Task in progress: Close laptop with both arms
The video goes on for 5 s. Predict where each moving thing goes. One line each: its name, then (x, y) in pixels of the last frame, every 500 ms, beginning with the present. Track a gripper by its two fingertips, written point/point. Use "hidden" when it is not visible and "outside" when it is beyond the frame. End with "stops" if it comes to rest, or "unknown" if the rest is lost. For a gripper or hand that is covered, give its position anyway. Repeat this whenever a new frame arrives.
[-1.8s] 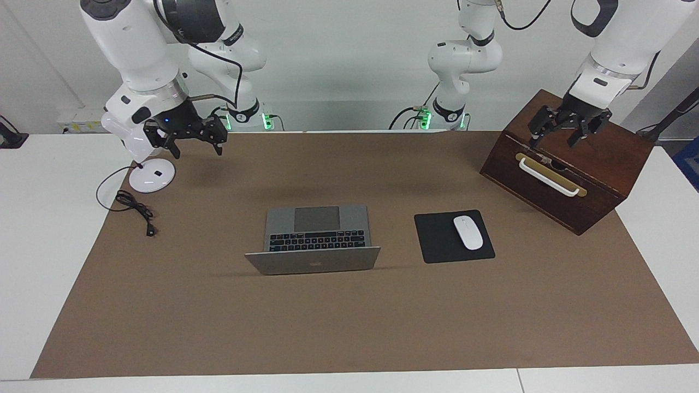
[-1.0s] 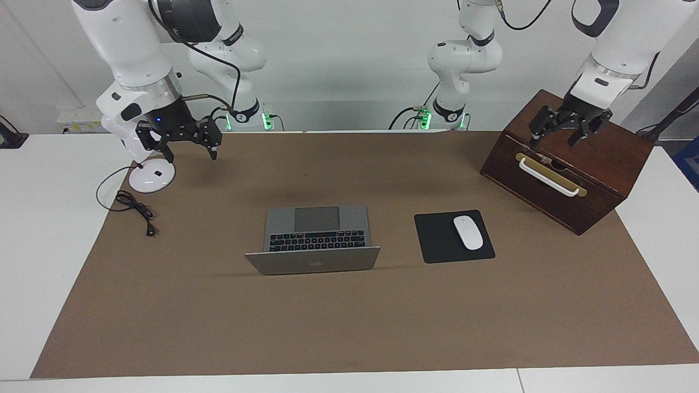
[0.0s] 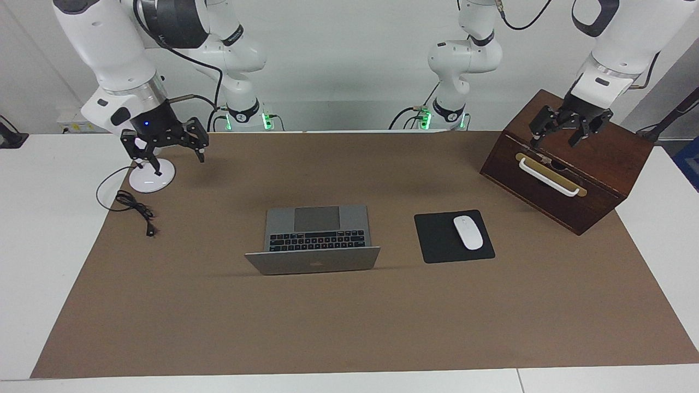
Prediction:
robot's left gripper: (536, 144)/(571, 143) (542, 148)/(563, 146) (546, 151)/(546, 151) (502, 163)/(503, 163) (448, 179)/(449, 179) (406, 187)/(406, 187) (376, 193)/(376, 193) (367, 199)/(368, 200) (364, 211)/(364, 211) (363, 215)/(363, 215) (363, 218)/(364, 218)
robot's right gripper: (159, 168)/(200, 160) (163, 171)/(204, 161) (194, 177)/(219, 170) (204, 180)/(205, 180) (200, 197)/(200, 197) (206, 220)/(206, 219) (224, 240)/(225, 240) (226, 259)/(227, 259) (243, 273)/(243, 273) (256, 278)/(256, 278) (269, 275)/(269, 275)

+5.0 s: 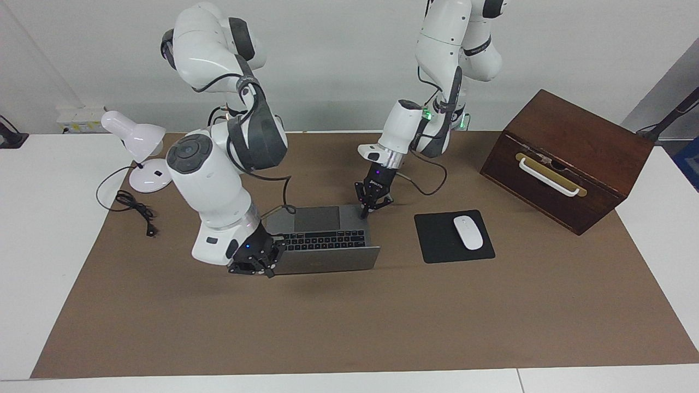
robot's right gripper: (269, 275)/(269, 275) (278, 270)/(278, 270) (282, 262)/(282, 262) (282, 257)/(282, 257) (282, 251)/(283, 251) (282, 242)/(282, 242) stops

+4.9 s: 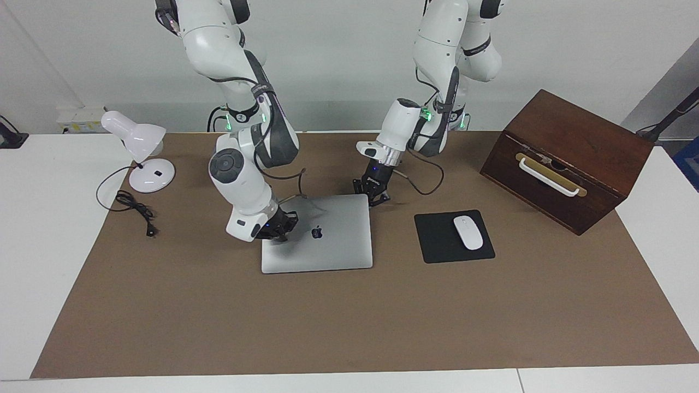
robot's right gripper: (284, 240)/(284, 240) (284, 240)/(284, 240) (284, 240)/(284, 240) (297, 236)/(297, 236) (312, 229)/(313, 229) (327, 225)/(327, 224) stops

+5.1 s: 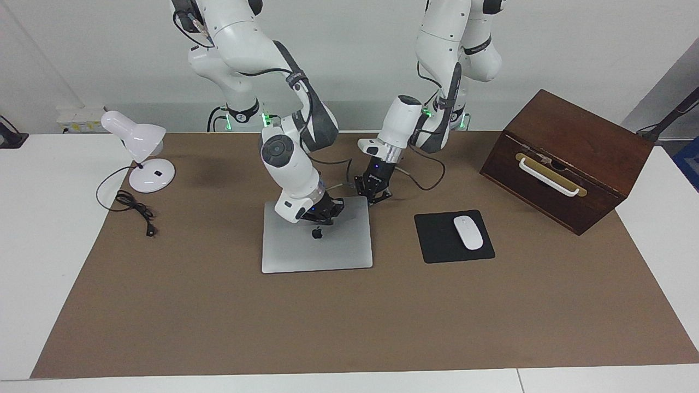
robot's left gripper: (362, 212)/(363, 212) (362, 212)/(363, 212) (362, 212)/(363, 212) (362, 212)/(363, 212) (362, 212)/(363, 212) (362, 212)/(363, 212) (364, 210)/(364, 210) (390, 185)/(390, 185) (431, 154)/(432, 154) (476, 147)/(502, 152) (508, 140)/(543, 144)
robot's right gripper: (330, 223)/(330, 223) (330, 223)/(330, 223) (330, 223)/(330, 223) (308, 221)/(308, 221) (258, 200)/(280, 197) (222, 169)/(259, 166) (212, 163)/(250, 161) (200, 165)/(237, 164) (188, 169)/(225, 169) (176, 169)/(214, 169) (173, 166)/(211, 166)

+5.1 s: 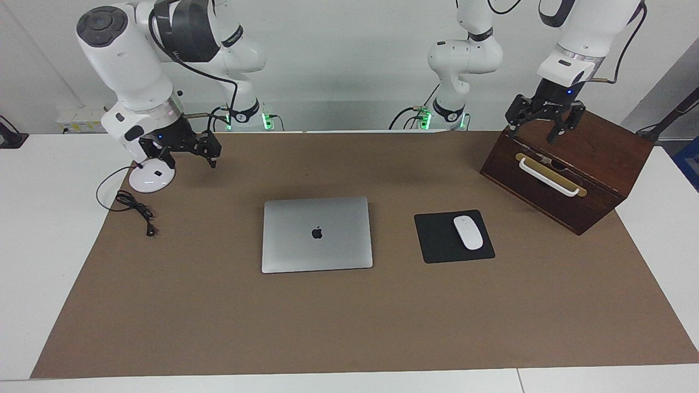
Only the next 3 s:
robot's left gripper: (513, 137)/(549, 140) (544, 133)/(583, 133) (543, 141)/(581, 141) (534, 149)/(572, 149) (532, 151)/(568, 150) (530, 151)/(565, 149) unknown
robot's right gripper: (174, 166)/(212, 166) (170, 163)/(208, 163) (167, 158)/(205, 158) stops

